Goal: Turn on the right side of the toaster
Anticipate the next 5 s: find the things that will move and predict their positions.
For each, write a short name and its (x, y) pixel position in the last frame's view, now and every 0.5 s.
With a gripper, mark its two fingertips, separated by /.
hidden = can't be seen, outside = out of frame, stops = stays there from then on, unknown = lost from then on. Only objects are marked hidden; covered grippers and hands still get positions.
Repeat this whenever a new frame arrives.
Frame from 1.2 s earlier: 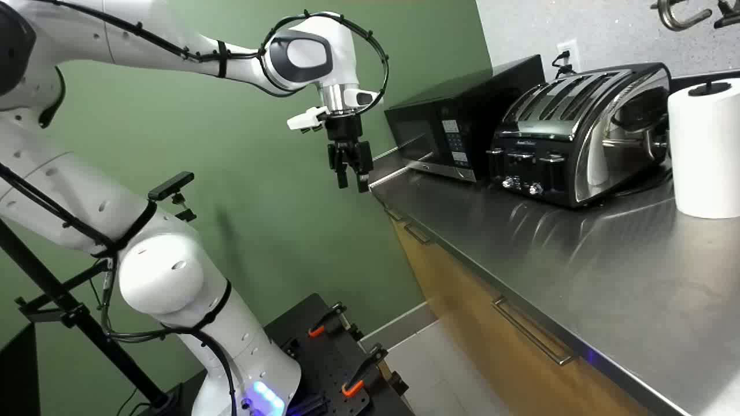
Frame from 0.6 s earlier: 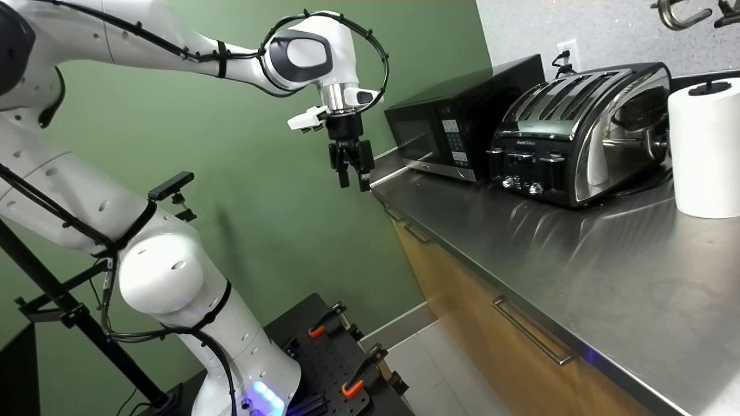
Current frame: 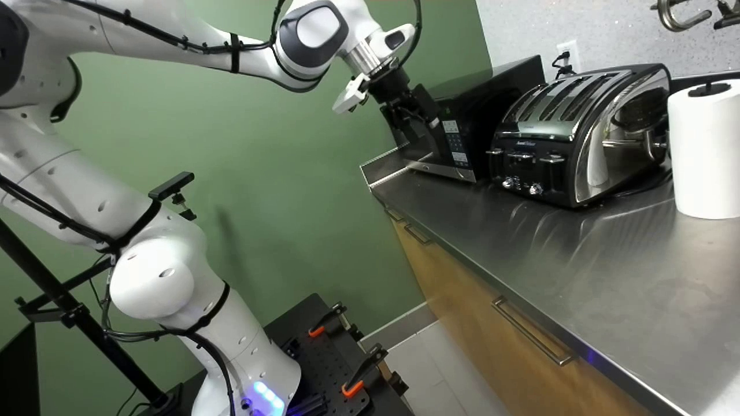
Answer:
toaster lever with chrome trim: (552, 159) (552, 159) (552, 159) (552, 159) (552, 159) (552, 159) (552, 163) (552, 178) (553, 186) (552, 177) (552, 168)
gripper: (440, 136)/(416, 141) (493, 124)/(467, 128) (504, 123)/(481, 125) (530, 135)/(522, 135) (548, 145)/(548, 145) (553, 152)/(553, 152) (553, 157)/(553, 157) (556, 177)/(556, 177) (558, 186)/(558, 186) (559, 184)/(558, 184) (556, 161)/(555, 160)

